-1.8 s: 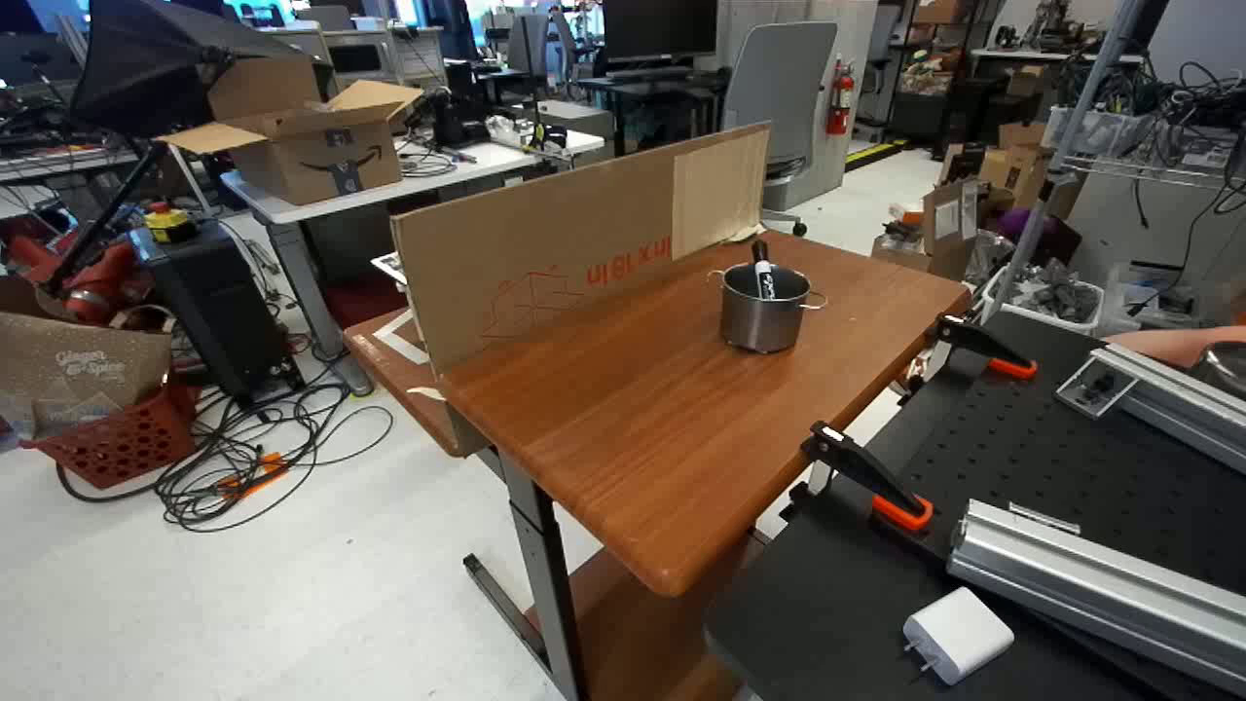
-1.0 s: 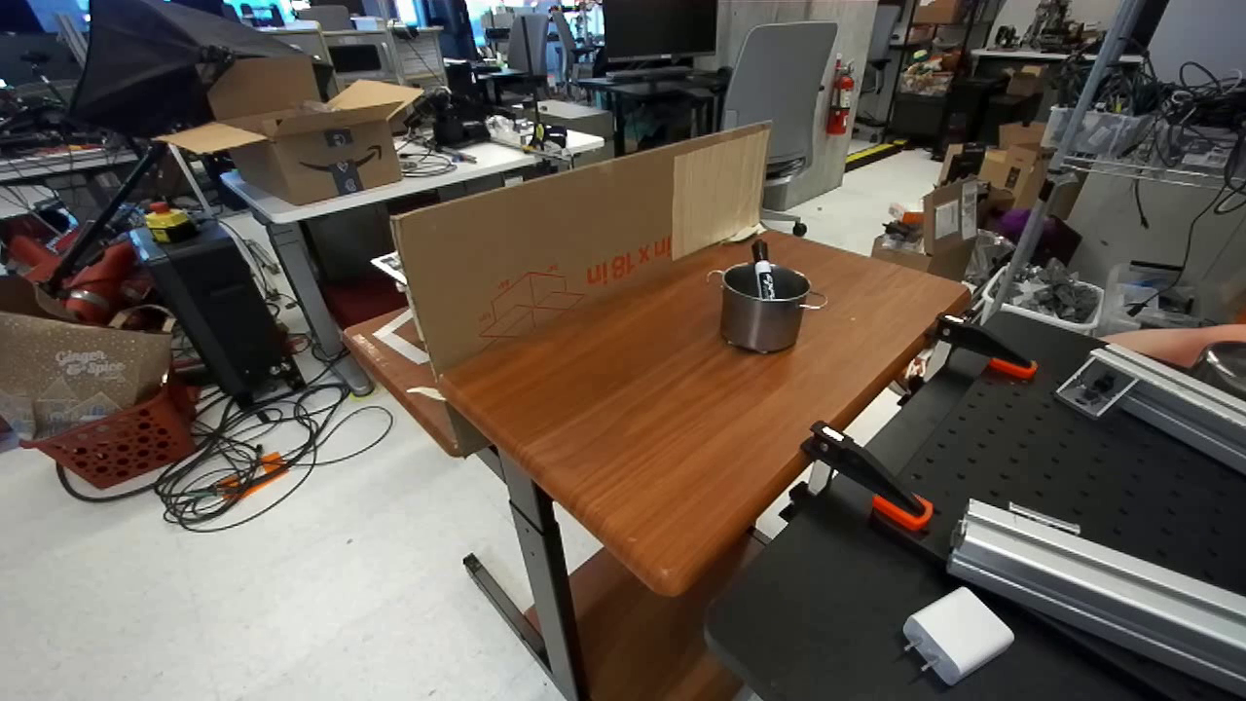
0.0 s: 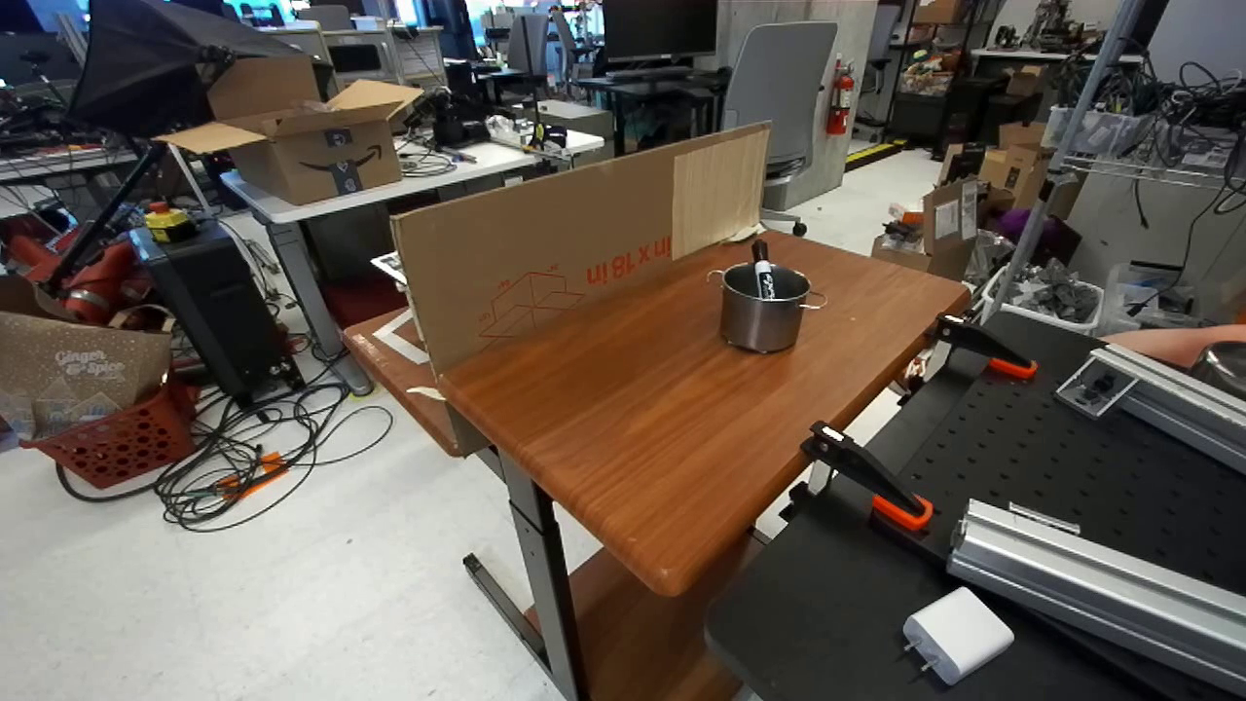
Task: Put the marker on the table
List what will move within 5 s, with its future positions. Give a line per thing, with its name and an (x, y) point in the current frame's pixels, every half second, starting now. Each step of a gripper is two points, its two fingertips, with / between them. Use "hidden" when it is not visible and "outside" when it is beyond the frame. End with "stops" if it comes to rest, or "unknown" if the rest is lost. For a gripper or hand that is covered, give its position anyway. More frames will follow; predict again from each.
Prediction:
black and white marker: (767, 286) (767, 286) (767, 286) (767, 286) (767, 286) (767, 286) (767, 286) (767, 286) (764, 286) (756, 270) (747, 248)
gripper: outside outside/(776, 24) (794, 93)/(720, 121) (782, 147)/(709, 174) (795, 173)/(724, 200) (789, 208)/(721, 232) (783, 236)/(716, 256) (784, 240)/(716, 259) (771, 253)/(733, 263) (761, 257)/(747, 260) (760, 235)/(746, 238)

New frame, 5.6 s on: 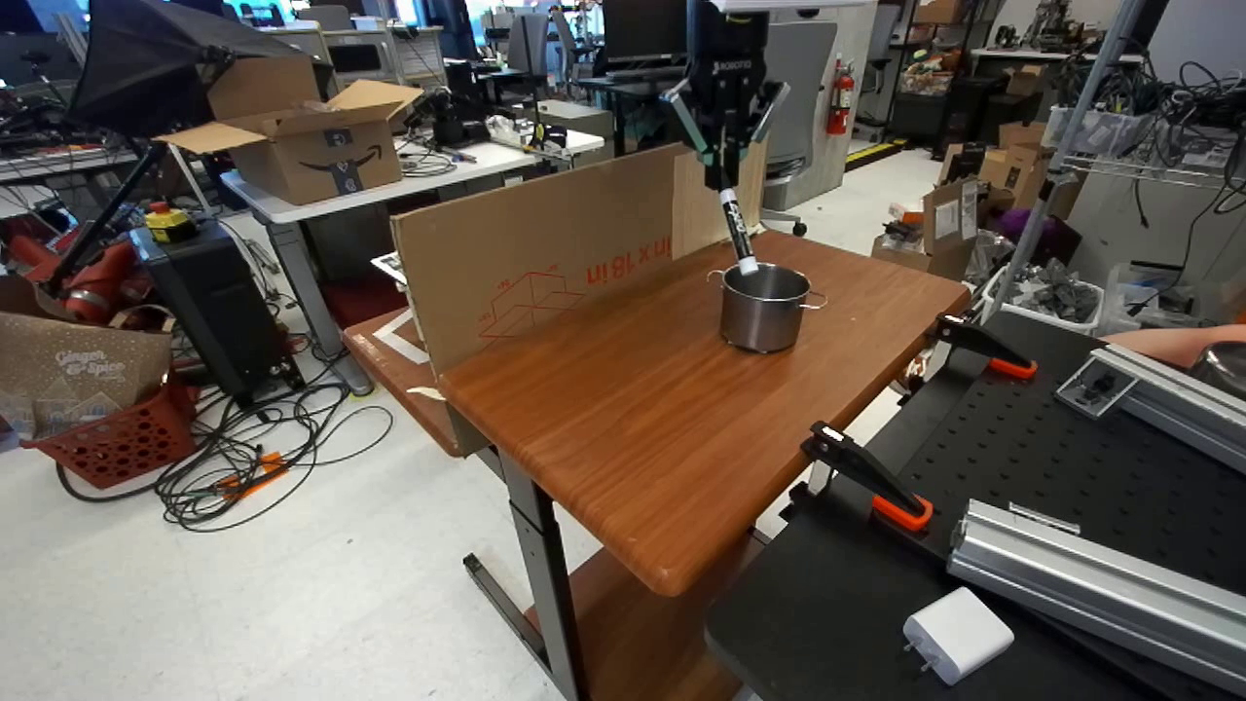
black and white marker: (736, 222) (714, 226) (700, 251) (678, 265) (653, 296) (630, 326) (623, 334) stops
gripper: (731, 185)/(716, 188) (702, 184)/(687, 188) (680, 210)/(668, 217) (657, 225)/(646, 232) (628, 250)/(618, 258) (598, 292)/(590, 302) (589, 313)/(583, 323) (576, 328)/(572, 338) (575, 319)/(569, 340) (575, 299)/(561, 346) (569, 290)/(553, 339)

